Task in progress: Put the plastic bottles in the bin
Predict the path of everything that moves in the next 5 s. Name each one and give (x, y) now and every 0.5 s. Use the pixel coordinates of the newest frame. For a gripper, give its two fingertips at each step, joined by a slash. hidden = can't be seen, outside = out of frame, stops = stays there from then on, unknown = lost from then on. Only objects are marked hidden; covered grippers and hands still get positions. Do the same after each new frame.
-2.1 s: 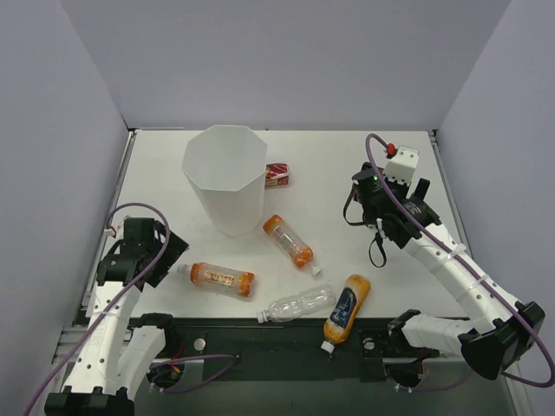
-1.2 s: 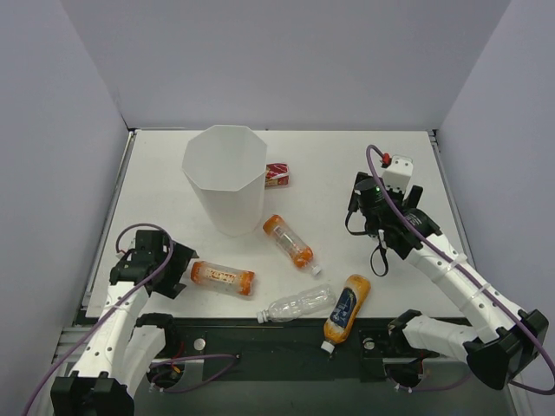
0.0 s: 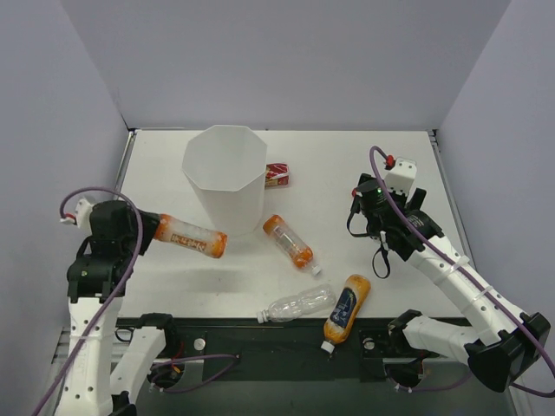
orange bottle with lettered label: (186, 235) (165, 159) (189, 125) (214, 153) (224, 186) stops
clear bottle with red cap: (377, 202) (377, 202) (377, 202) (377, 202) (377, 202) (377, 202) (377, 202) (377, 202) (377, 201) (374, 196) (369, 187)
robot's left gripper: (148, 231)/(156, 215) (105, 138)/(119, 122) (158, 102)/(172, 91) (164, 112)/(191, 98) (138, 139)/(168, 124) (134, 177)/(164, 162) (129, 182)/(160, 167) (129, 185)/(160, 170) (128, 186)/(159, 170) (121, 193)/(152, 177) (121, 196)/(153, 180)
robot's right gripper: (366, 199)/(403, 209) (371, 197)/(409, 204) (381, 205)/(419, 215) (398, 203)/(428, 225) (390, 201)/(420, 219) (383, 187)/(402, 214) (381, 185)/(395, 215) (382, 190)/(392, 219) (377, 186)/(385, 213) (372, 188)/(380, 210) (365, 186)/(371, 201)

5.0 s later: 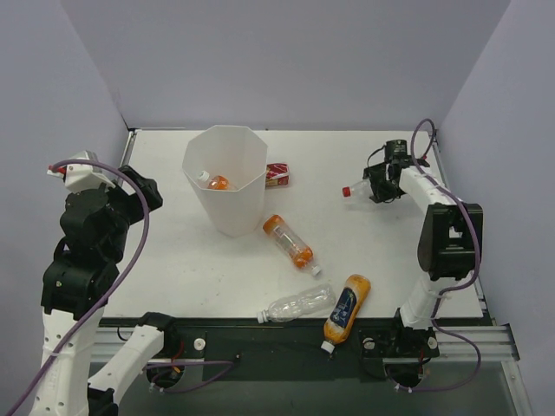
clear bottle with red cap: (369, 186) (291, 110) (243, 146) (230, 173) (236, 175) (234, 179) stops
orange juice bottle with blue label: (345, 312) (345, 312) (345, 312) (345, 312) (345, 312) (345, 312) (345, 312) (345, 313) (355, 301) (371, 217) (299, 123)
robot's left gripper: (121, 196)/(153, 180) (125, 200)/(155, 183) (123, 210)/(152, 190) (123, 213)/(151, 193) (141, 210)/(170, 194) (176, 214)/(204, 204) (214, 232)/(242, 231) (218, 233)/(246, 234) (217, 232)/(246, 232) (202, 222)/(233, 221) (176, 232)/(207, 226)
robot's right gripper: (364, 181)/(370, 196) (275, 101)/(292, 107) (236, 132)/(256, 129) (222, 136)/(255, 129) (341, 152)/(377, 160) (363, 241)/(397, 254) (352, 269)/(382, 284) (350, 283)/(373, 298) (364, 270)/(380, 280) (395, 180)/(415, 191) (312, 73)/(330, 84)

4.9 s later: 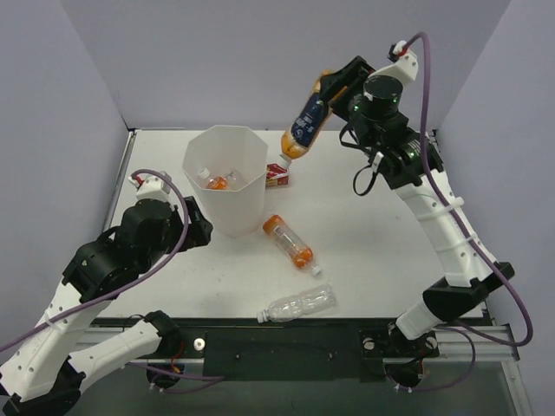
orange juice bottle with blue label: (309, 118) (237, 160) (246, 173) (248, 176) (248, 176) hidden (248, 176) stops
clear bottle with white cap: (298, 304) (298, 304) (298, 304) (298, 304) (297, 302) (302, 209) (236, 101) (225, 173) (219, 180) stops
orange bottle with pale label: (290, 244) (290, 244) (290, 244) (290, 244) (290, 244) (290, 244) (290, 244) (290, 244) (290, 244) (297, 234) (325, 192)
robot's left gripper: (178, 231)/(210, 225) (165, 241)/(196, 234) (221, 243)/(251, 251) (275, 283)/(294, 307) (285, 297)/(295, 311) (303, 240)/(312, 250) (224, 112)/(240, 115) (207, 138)/(237, 141) (181, 139)/(215, 141) (171, 172)/(205, 172) (159, 173)/(193, 170)
robot's right gripper: (324, 79)/(341, 90) (228, 106)/(258, 113) (331, 116)/(362, 130) (395, 173)/(426, 194) (393, 178)/(425, 198) (410, 177)/(442, 200) (420, 180)/(452, 203) (341, 209)/(377, 210) (296, 238)/(326, 226) (285, 250)/(304, 242) (318, 207)/(336, 204)

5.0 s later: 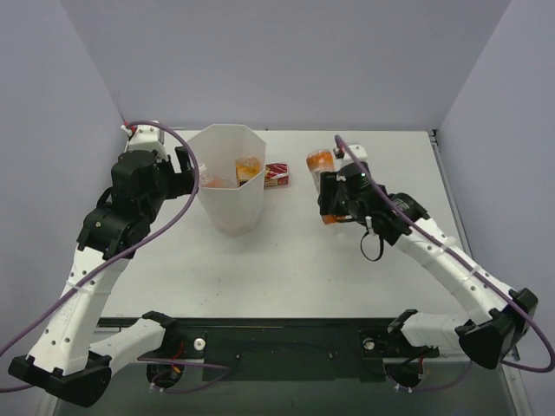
orange bottle with pale label: (327, 189) (304, 98) (222, 158) (230, 172) stops
gold bottle with red label: (263, 176) (263, 176) (263, 176) (263, 176) (263, 176) (263, 176) (263, 176) (273, 180) stops
robot's left gripper: (158, 174)/(193, 170) (143, 186)/(179, 182) (133, 195)/(170, 190) (131, 194)/(168, 188) (118, 194)/(156, 185) stops
robot's right gripper: (320, 200)/(338, 198) (285, 79)/(305, 81) (215, 123)/(245, 120) (327, 78)/(353, 89) (303, 160)/(327, 161) (283, 156)/(309, 152) (284, 169)/(310, 167) (311, 205)/(339, 201) (299, 192)/(323, 181) (288, 192)/(309, 177) (282, 183)/(302, 168)

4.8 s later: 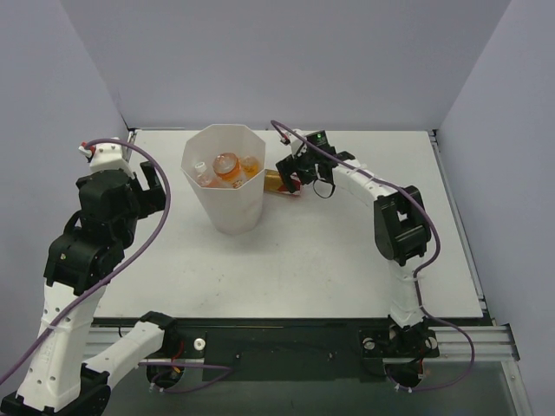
gold bottle with red label: (276, 181) (274, 181) (276, 185) (289, 185) (296, 181) (298, 180) (300, 180) (303, 182) (305, 133) (261, 113) (233, 122)
robot's right gripper: (285, 186)/(305, 171) (280, 188)/(297, 175) (286, 197)/(297, 189) (307, 218)/(323, 213) (293, 191)/(315, 182) (294, 189)/(316, 179) (297, 193)/(317, 181) (302, 192)/(317, 185) (313, 147)/(332, 140) (261, 137)/(279, 125) (240, 142)/(258, 128)

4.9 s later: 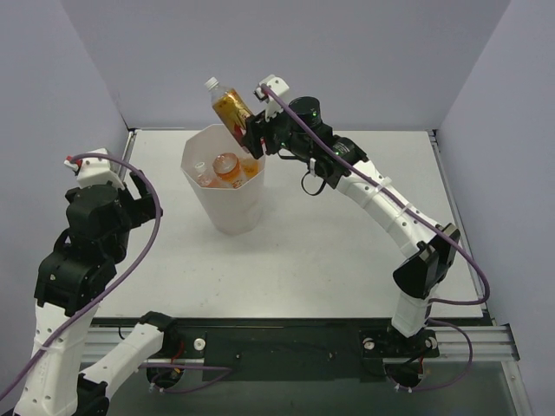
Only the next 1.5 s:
gold bottle with red label: (234, 116) (229, 159) stops
robot's left gripper: (113, 202)/(151, 191) (112, 202)/(150, 192) (114, 204)/(152, 193) (137, 199)/(172, 191)
robot's right gripper: (242, 139)/(259, 127) (235, 148)/(260, 130) (295, 151)/(329, 144) (356, 197)/(395, 196)

